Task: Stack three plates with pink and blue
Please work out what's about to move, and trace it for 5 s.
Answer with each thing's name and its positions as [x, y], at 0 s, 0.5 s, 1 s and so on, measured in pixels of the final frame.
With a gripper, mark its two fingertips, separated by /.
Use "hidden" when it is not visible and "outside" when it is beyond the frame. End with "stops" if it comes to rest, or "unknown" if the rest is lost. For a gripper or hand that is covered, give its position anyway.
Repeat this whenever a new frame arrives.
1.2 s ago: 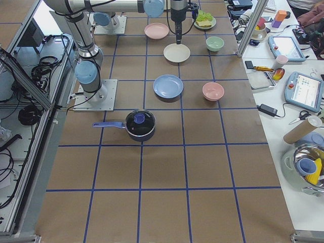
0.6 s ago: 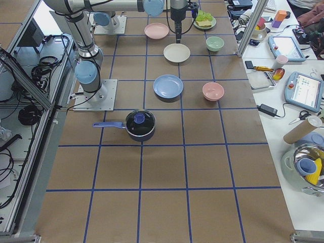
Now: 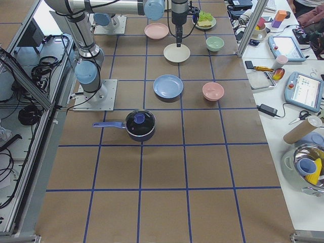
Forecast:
pink plate: [156, 31] [156, 31] [156, 31] [156, 31] [156, 31] [157, 31] [163, 31] [168, 36] [174, 41] [177, 45] [177, 48]
blue plate: [168, 86] [168, 86] [168, 86] [168, 86] [168, 86] [168, 86] [169, 86] [171, 85] [174, 84] [177, 83] [180, 80]
left gripper: [179, 47]/[179, 46] [178, 65]/[178, 63] [178, 83]/[178, 80] [177, 100]/[177, 97] [176, 102]/[176, 98] [174, 102]/[174, 98] [173, 102]/[173, 99] [174, 101]/[174, 98] [175, 99]/[175, 97] [176, 97]/[177, 96] [179, 95]/[179, 93]
right gripper: outside outside outside [163, 31]/[163, 29] [159, 36]/[159, 34] [156, 40]/[156, 38] [163, 38]/[163, 37] [170, 43]/[170, 41] [177, 47]/[177, 46] [183, 49]/[183, 47] [185, 45]/[185, 43]

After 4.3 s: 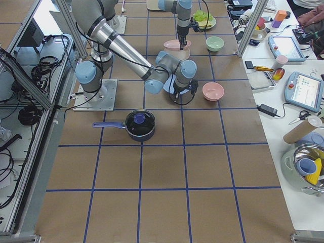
pink plate: [177, 45] [177, 47] [177, 49] stops
blue plate: [176, 84] [179, 81] [182, 79] [182, 67] [181, 53] [179, 47] [178, 48] [177, 50] stops
left gripper: [175, 98]/[176, 97] [178, 96]/[178, 94] [181, 93]/[181, 92] [180, 80]/[181, 78] [179, 63]/[179, 62] [178, 56]/[179, 55] [181, 60]/[182, 58] [185, 63]/[185, 61] [185, 60]/[185, 58] [182, 50]/[182, 48] [179, 43]/[179, 42]
right gripper: [182, 50]/[182, 49] [184, 46]/[184, 45] [186, 43]/[186, 41] outside outside outside outside outside outside outside outside

